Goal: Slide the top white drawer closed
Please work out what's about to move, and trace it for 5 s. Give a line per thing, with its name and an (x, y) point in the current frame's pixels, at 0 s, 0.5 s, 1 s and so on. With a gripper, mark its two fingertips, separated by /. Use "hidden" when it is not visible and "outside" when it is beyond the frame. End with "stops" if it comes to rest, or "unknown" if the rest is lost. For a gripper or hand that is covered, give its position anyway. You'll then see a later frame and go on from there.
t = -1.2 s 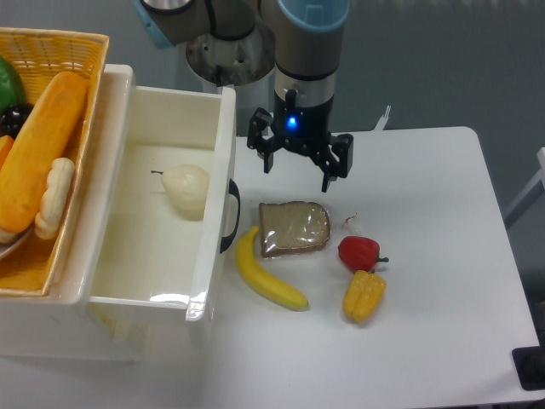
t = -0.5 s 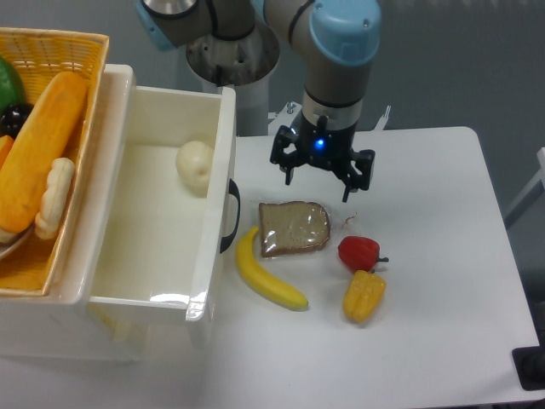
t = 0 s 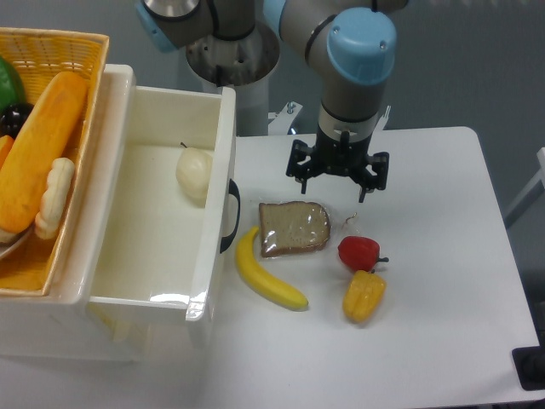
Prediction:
top white drawer with black handle: (160, 208) (160, 208) (160, 208) (160, 208) (160, 208) (160, 208) (160, 208) (154, 207) (146, 206) (132, 205) (114, 203)
pale pear: (196, 173) (197, 170) (195, 173) (195, 174) (196, 173) (196, 173) (196, 173) (190, 172) (183, 170) (169, 168) hidden
gripper: (358, 195)/(305, 188) (367, 200)/(315, 196) (369, 207)/(319, 203) (351, 219)/(302, 214) (323, 235)/(276, 229) (309, 239)/(263, 232) (297, 243)/(251, 235) (293, 243)/(247, 235) (284, 240)/(238, 230) (267, 241)/(221, 230) (251, 243)/(205, 229)

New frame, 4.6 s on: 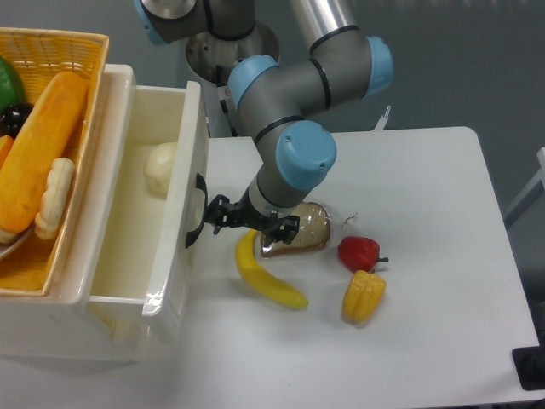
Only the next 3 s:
top white drawer with black handle: (128, 204) (110, 203) (93, 202) (83, 201) stops
gripper: (263, 241)/(217, 229) (247, 243)/(201, 229) (229, 243)/(183, 227) (219, 243)/(173, 227) (219, 243)/(172, 227) (233, 246)/(186, 230) (324, 246)/(275, 230)

